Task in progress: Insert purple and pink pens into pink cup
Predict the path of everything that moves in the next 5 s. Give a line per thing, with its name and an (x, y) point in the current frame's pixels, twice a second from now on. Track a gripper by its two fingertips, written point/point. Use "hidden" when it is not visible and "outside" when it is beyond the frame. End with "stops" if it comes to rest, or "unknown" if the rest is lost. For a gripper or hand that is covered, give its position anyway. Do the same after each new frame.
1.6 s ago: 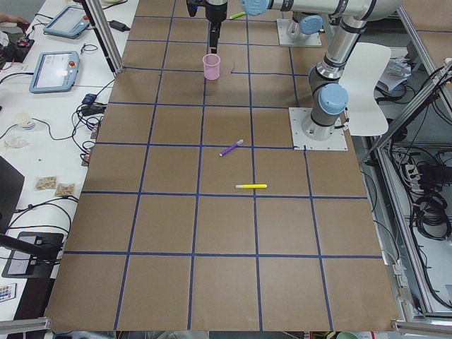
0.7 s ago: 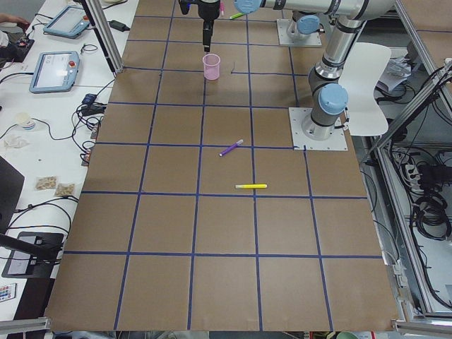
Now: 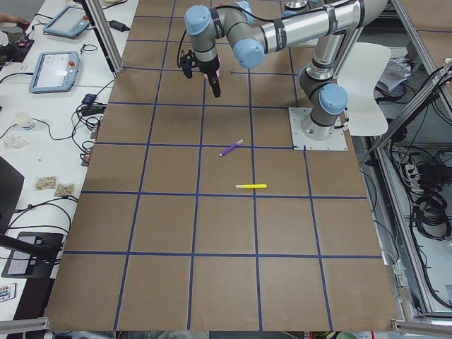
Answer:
purple pen: (232, 148) (232, 148) (232, 148) (232, 148) (232, 148) (232, 148) (230, 147) (228, 145) (226, 144) (224, 140) (221, 135)
right gripper: (218, 97)/(217, 93) (219, 117)/(220, 114) (221, 138)/(223, 135) (222, 150)/(225, 146) (223, 153)/(226, 149) (224, 157)/(227, 153) (223, 156)/(225, 152) (221, 154)/(223, 151) (219, 152)/(220, 149) (216, 147)/(216, 144) (212, 141)/(213, 138)

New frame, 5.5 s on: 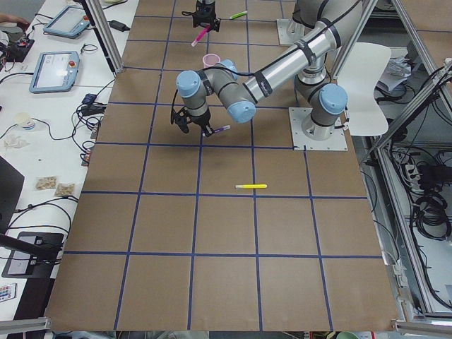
purple pen: (218, 131) (217, 130) (216, 129) (212, 123) (204, 100) (195, 78) (191, 61) (197, 55) (202, 53) (207, 56) (210, 59)
pink pen: (201, 36) (206, 42) (211, 49) (215, 54) (214, 58) (213, 61) stops
right gripper: (208, 136)/(209, 133) (207, 135)/(208, 132) (206, 135)/(207, 131) (203, 128)/(204, 124) (195, 104)/(196, 100) (187, 80)/(189, 77) (183, 61)/(185, 58) (190, 55)/(192, 52) (197, 52)/(199, 50) (202, 54)/(204, 53) (205, 56)/(207, 55)
left gripper: (206, 28)/(210, 30) (209, 34)/(213, 36) (211, 40)/(215, 41) (213, 45)/(218, 45) outside outside outside outside outside outside outside

